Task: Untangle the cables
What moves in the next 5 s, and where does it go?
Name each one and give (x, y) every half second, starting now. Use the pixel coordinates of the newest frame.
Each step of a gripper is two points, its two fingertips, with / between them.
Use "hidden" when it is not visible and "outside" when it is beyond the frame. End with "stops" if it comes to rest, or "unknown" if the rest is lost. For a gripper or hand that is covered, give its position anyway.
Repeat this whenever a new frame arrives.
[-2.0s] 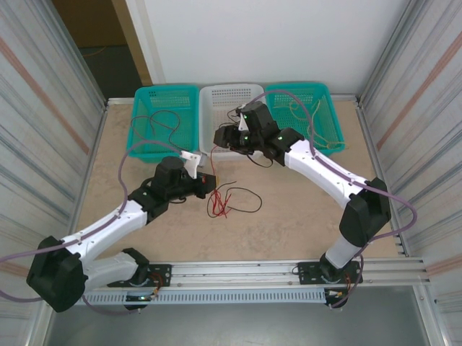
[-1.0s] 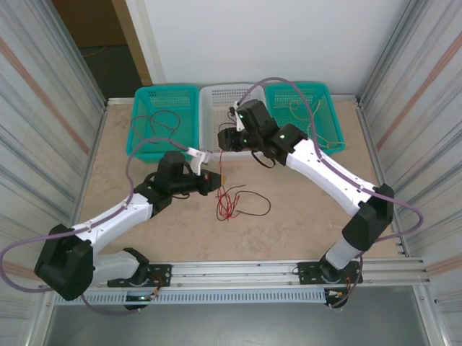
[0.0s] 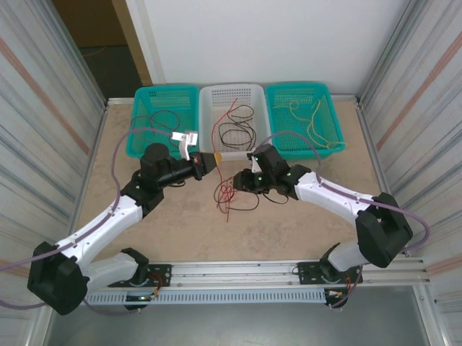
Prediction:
red cable: (222, 160) (205, 150) (201, 149) (198, 147) (198, 146) (199, 150) (197, 162) (201, 161) (211, 155) (230, 153) (255, 141)
red cable: (226, 197) (216, 182) (219, 181) (217, 179) (216, 176) (221, 183) (225, 203) (217, 202) (210, 194) (221, 194) (243, 183)
black cable: (235, 195) (218, 182) (221, 182) (223, 183) (221, 179) (227, 182) (234, 196) (234, 199) (234, 196) (241, 199) (265, 193)
robot's left gripper: (220, 156)/(221, 156) (201, 141)/(201, 141) (200, 142)/(200, 142) (198, 139)/(198, 139) (198, 138)/(198, 138) (192, 136)/(192, 135) (167, 147)/(167, 146) (191, 135)/(191, 135) (209, 137)/(209, 137) (206, 141)/(217, 138) (229, 172)/(238, 171)
robot's right gripper: (234, 184)/(241, 185) (245, 190)/(254, 193) (226, 182)/(235, 183) (222, 176)/(229, 179) (219, 174)/(223, 176) (230, 189)/(231, 189) (235, 207)/(241, 205) (227, 188)/(244, 180) (213, 173)/(222, 167) (230, 154)/(231, 154) (247, 143)/(247, 143)

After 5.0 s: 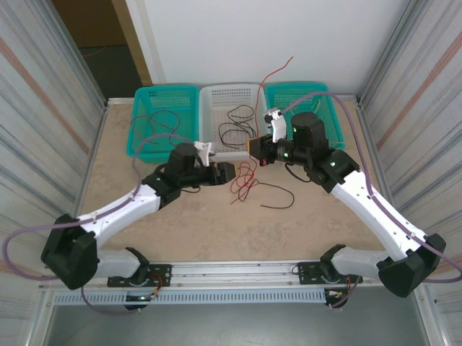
red cable: (255, 141) (255, 143) (254, 147) (252, 153) (239, 154) (235, 150) (238, 152) (241, 148) (236, 140) (226, 134) (199, 143)
red cable: (243, 183) (243, 187) (236, 188) (211, 177) (212, 179) (214, 175) (211, 171) (213, 167) (219, 165) (228, 165) (236, 173)
black cable: (265, 193) (262, 196) (256, 195) (232, 191) (233, 192) (234, 193) (232, 195) (230, 191) (232, 189) (228, 179) (204, 157)
robot's left gripper: (230, 172)/(238, 171) (236, 181)/(241, 179) (239, 180)/(239, 180) (218, 170)/(218, 170) (218, 172)/(218, 172) (223, 167)/(223, 167) (218, 163)/(218, 163) (221, 159)/(221, 159) (221, 154)/(221, 154) (222, 147)/(222, 147) (181, 137)/(181, 136)
robot's right gripper: (247, 143)/(247, 143) (247, 146)/(248, 146) (256, 147)/(256, 147) (276, 147)/(279, 148) (248, 175)/(258, 175) (239, 155)/(250, 154) (249, 171)/(257, 171) (237, 180)/(248, 182) (222, 166)/(232, 167) (223, 174)/(224, 174) (254, 204)/(255, 204)

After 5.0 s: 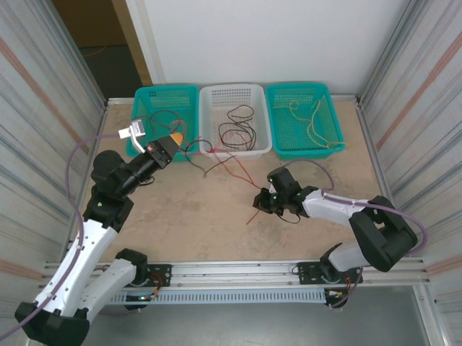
red cable: (199, 143) (187, 138) (175, 133) (168, 130) (197, 163) (198, 181) (196, 184) (195, 185) (198, 176) (203, 164) (210, 149)
red cable: (236, 173) (263, 164) (290, 156) (311, 144) (244, 120) (201, 120) (182, 117) (166, 112) (169, 124) (172, 133) (173, 133)
black cable: (204, 157) (181, 159) (158, 161) (142, 163) (186, 191) (187, 216) (182, 220) (182, 219) (184, 215) (189, 205) (202, 186)
robot's left gripper: (181, 136)/(181, 136) (147, 126)/(147, 126) (126, 132)/(126, 132) (142, 124)/(142, 124) (179, 177)/(180, 177) (165, 188)/(165, 187) (172, 198)/(172, 198) (172, 198)/(173, 198) (176, 196)/(176, 196) (182, 162)/(182, 162) (190, 145)/(190, 145)
robot's right gripper: (254, 204)/(255, 204) (270, 211)/(271, 211) (299, 185)/(300, 185) (305, 128)/(306, 128) (238, 85)/(239, 85) (182, 102)/(183, 102) (167, 86)/(168, 86) (167, 81)/(168, 81) (172, 117)/(185, 116) (192, 140)/(205, 133) (210, 186)/(225, 175)

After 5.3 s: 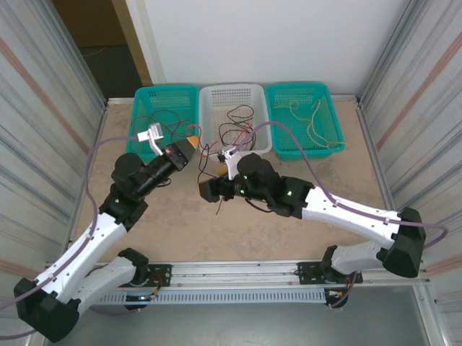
red cable: (215, 140) (217, 138) (220, 136) (209, 126) (172, 104) (153, 93) (134, 82) (133, 75) (161, 109) (173, 120) (173, 116)
black cable: (209, 174) (213, 173) (219, 171) (221, 164) (238, 155) (253, 160) (268, 165) (268, 166) (268, 167) (269, 187) (265, 154)
robot's left gripper: (197, 139)/(197, 139) (200, 137)/(200, 137) (206, 136)/(206, 136) (193, 124)/(194, 124) (146, 105)/(146, 105) (130, 91)/(130, 91) (109, 81)/(109, 80) (120, 81)/(120, 81) (145, 115)/(146, 115) (143, 134)/(158, 123) (139, 138)/(156, 127)
robot's right gripper: (200, 184)/(218, 173) (199, 171)/(209, 167) (196, 166)/(204, 162) (217, 180)/(218, 180) (259, 194)/(260, 194) (267, 180)/(268, 180) (263, 170)/(264, 170) (261, 173)/(262, 172) (261, 173)/(262, 173) (260, 171)/(262, 171) (245, 142)/(246, 141)

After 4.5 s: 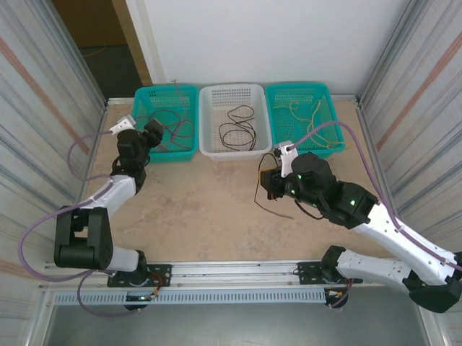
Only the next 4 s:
black cable: (269, 187) (265, 154) (237, 119) (233, 123) (229, 127) stops
robot's left gripper: (144, 131)/(156, 122) (136, 138)/(154, 125) (178, 169)/(195, 164) (177, 175)/(196, 170) (157, 153)/(184, 149) (117, 170)/(142, 162) (122, 167)/(147, 161) (135, 164)/(160, 163) (137, 163)/(162, 162)
robot's right gripper: (260, 173)/(261, 172) (249, 151)/(251, 150) (231, 87)/(232, 87) (225, 101)/(237, 98) (254, 121)/(282, 115) (297, 153)/(325, 154) (326, 169)/(350, 177) (310, 161)/(333, 165) (309, 160)/(333, 163)

